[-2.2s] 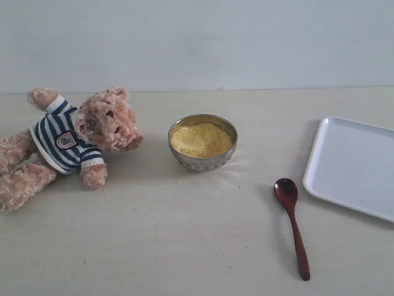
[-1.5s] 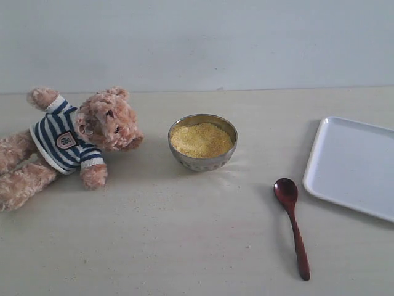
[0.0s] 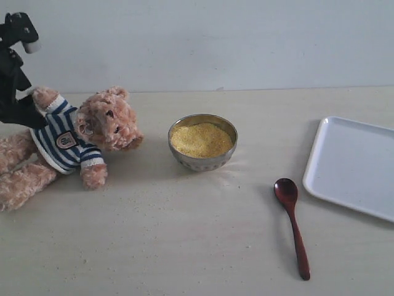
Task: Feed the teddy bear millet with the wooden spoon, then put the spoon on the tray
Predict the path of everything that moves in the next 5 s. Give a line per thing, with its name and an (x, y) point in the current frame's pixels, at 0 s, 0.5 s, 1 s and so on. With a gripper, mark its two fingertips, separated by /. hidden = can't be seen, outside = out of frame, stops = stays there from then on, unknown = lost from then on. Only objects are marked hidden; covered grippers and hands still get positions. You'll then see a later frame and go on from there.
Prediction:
teddy bear in striped shirt: (65, 144) (68, 144) (71, 143) (74, 142) (77, 139) (74, 120) (75, 126) (78, 145) (77, 149) (78, 153) (75, 154)
robot's left gripper: (31, 88)/(47, 124) (40, 116)/(50, 152) (61, 115)/(70, 148) (64, 112)/(71, 144) (78, 120)/(90, 148) (83, 125)/(91, 136) (107, 117)/(122, 108) (84, 149)/(103, 144) (85, 154)/(103, 150) (89, 150)/(106, 147) (82, 154)/(100, 147)

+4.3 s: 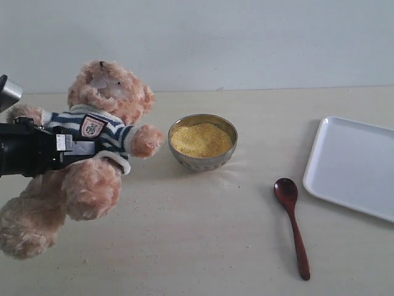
teddy bear in striped shirt: (79, 152) (76, 153) (74, 154) (73, 155) (73, 155) (73, 157) (75, 162) stops
dark red wooden spoon: (294, 222) (294, 222) (294, 222) (294, 222) (294, 222) (294, 222) (294, 222) (295, 222) (296, 222) (293, 206) (286, 180)
robot's left gripper: (89, 151)/(106, 146) (88, 151)/(105, 146) (78, 156)/(96, 148) (77, 156)/(96, 148) (75, 156)/(94, 149) (77, 158)/(96, 151) (79, 160)/(98, 154) stops
robot's right gripper: outside outside outside (334, 189)/(335, 189) (273, 238)/(311, 229) (272, 250)/(316, 243) (287, 247)/(331, 246) (291, 250)/(319, 246) (300, 250)/(312, 248) (301, 248)/(311, 246) (292, 210)/(303, 207)

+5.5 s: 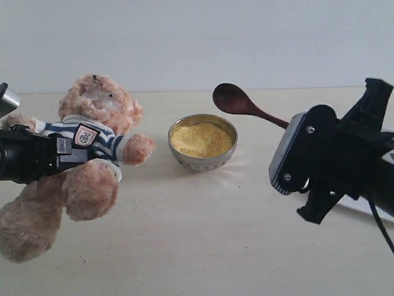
dark red wooden spoon: (266, 117) (376, 14) hidden (342, 10) (286, 70) hidden hidden hidden (302, 35) (297, 44) (292, 53)
robot's right gripper: (295, 139)/(302, 127) (385, 52)/outside (389, 23)/(392, 36) (350, 20)/(367, 15) (298, 83)/(301, 70) (382, 22)/(390, 10) outside outside (329, 47)/(334, 35) (326, 47)/(334, 37) (312, 52)/(321, 42)

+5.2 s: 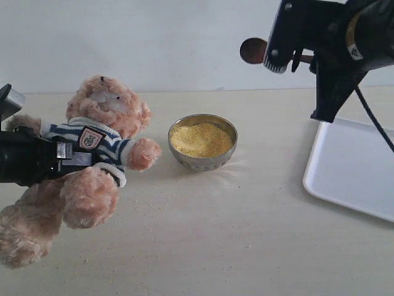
dark red wooden spoon: (291, 57) (256, 90) (229, 117) (226, 123) (223, 130) (222, 126) (222, 121) (222, 115) (224, 111) (208, 94) (165, 82)
robot's right gripper: (314, 68)/(318, 56) (278, 86)/(276, 75) (246, 119)/(243, 109) (245, 128)/(243, 119) (238, 138)/(238, 129) (244, 134)/(244, 125) (244, 135)/(245, 125) (236, 123)/(238, 113) (246, 126)/(251, 118) (224, 106)/(230, 98) (170, 96)/(177, 88)

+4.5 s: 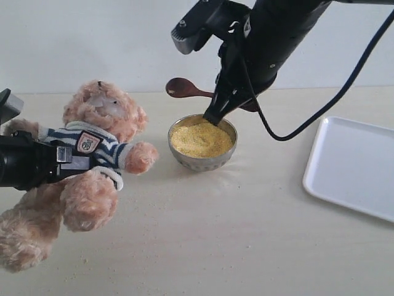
teddy bear in striped shirt: (75, 169) (76, 171) (78, 174) stops
dark red wooden spoon: (208, 94) (165, 82) (138, 84) (139, 99) (144, 101) (145, 100) hidden hidden (204, 76) (226, 101) (235, 117)
robot's left gripper: (82, 167)/(100, 163) (82, 166)/(100, 161) (91, 176)/(108, 170) (91, 176)/(108, 170) (91, 176)/(108, 170) (91, 176)/(108, 170) (91, 176)/(108, 170) (91, 176)/(108, 170) (93, 175)/(109, 170) (90, 176)/(107, 171) (88, 176)/(106, 171)
robot's right gripper: (224, 106)/(230, 98) (170, 96)/(177, 88) (157, 89)/(165, 81) (160, 105)/(164, 95) (162, 111)/(165, 99) (163, 109)/(165, 97) (165, 106)/(165, 94) (168, 110)/(168, 97) (200, 100)/(205, 89) (254, 118)/(259, 108) (253, 118)/(255, 108)

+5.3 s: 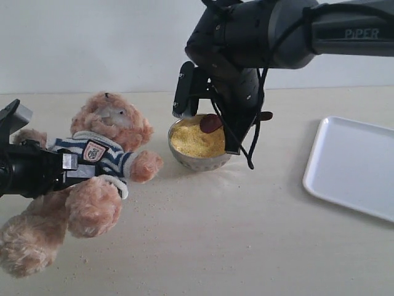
dark red wooden spoon: (233, 120) (225, 128) (222, 134) (224, 131) (229, 130) (225, 126) (220, 118) (212, 113) (162, 96) (133, 94) (143, 99)
robot's right gripper: (247, 124)/(249, 115) (239, 132)/(240, 123) (234, 140)/(235, 131) (234, 140)/(237, 131) (240, 137)/(243, 128) (239, 133)/(242, 124) (234, 132)/(239, 124) (230, 118)/(237, 111) (172, 105)/(180, 100) (156, 112)/(164, 105) (165, 111)/(169, 100)

